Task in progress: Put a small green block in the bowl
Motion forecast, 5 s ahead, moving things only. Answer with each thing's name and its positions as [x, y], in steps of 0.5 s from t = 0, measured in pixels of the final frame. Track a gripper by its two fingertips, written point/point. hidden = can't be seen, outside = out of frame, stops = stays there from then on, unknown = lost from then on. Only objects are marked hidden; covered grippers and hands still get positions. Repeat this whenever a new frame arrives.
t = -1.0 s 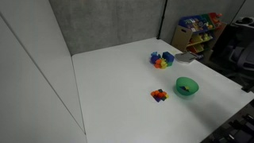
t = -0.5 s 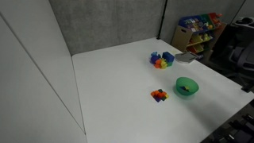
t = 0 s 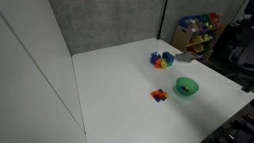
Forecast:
gripper: [248, 28]/[244, 28] [224, 39]/[219, 42] [206, 56]/[201, 63] [196, 72]/[191, 81] [191, 84]/[184, 91] [191, 86]/[184, 93] [190, 90]/[183, 97] [181, 93]/[175, 101] [176, 94]/[169, 102] [172, 92]/[165, 99] [168, 91]/[162, 98]

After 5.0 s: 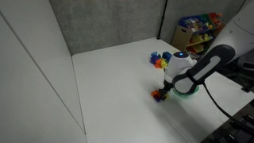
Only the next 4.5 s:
small dark green block: [160, 91] [160, 92] [163, 88] [166, 83] [170, 80] [175, 83] [180, 85] [183, 87] stops
gripper: [168, 91]/[162, 98] [165, 91]/[160, 96] [165, 92]/[163, 94] [168, 88]/[166, 90] [176, 81]/[173, 82] [190, 78]/[187, 80] [201, 73]/[192, 78] [207, 65]/[197, 70] [213, 52]/[201, 56] [215, 45]/[203, 48]

